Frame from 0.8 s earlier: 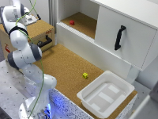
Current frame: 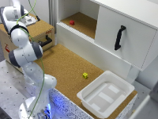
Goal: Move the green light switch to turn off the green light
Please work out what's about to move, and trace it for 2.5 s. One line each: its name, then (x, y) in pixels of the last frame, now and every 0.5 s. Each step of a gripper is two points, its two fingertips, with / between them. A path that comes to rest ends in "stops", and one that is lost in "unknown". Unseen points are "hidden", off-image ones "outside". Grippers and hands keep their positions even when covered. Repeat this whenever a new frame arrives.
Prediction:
gripper: (21, 28)/(21, 28) (21, 30)/(21, 30) (21, 32)/(21, 32) (23, 28)/(23, 28) (28, 22)/(22, 24) (30, 21)/(21, 24)

